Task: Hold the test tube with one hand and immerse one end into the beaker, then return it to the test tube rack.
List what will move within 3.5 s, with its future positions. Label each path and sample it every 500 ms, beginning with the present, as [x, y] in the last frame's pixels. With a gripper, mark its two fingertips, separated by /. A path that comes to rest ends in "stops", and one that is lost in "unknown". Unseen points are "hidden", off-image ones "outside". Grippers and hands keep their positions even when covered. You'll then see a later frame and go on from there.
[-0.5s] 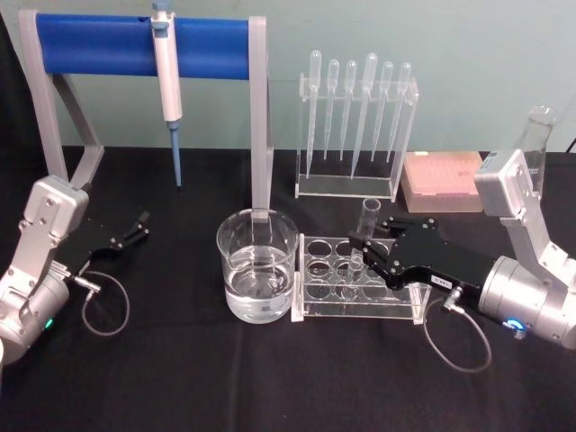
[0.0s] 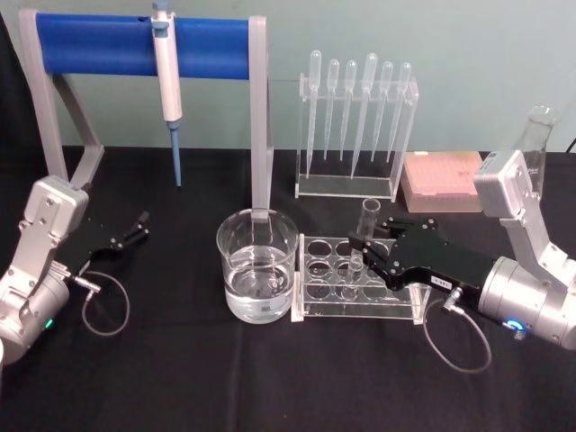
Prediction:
clear glass test tube: [361, 247] [356, 255] [351, 262] stops
robot's right gripper: [354, 242]/[363, 231] [345, 249]/[368, 222] [337, 244]/[374, 199] [373, 180]/[421, 146] [455, 179]/[514, 163] [469, 200]/[526, 186] stops

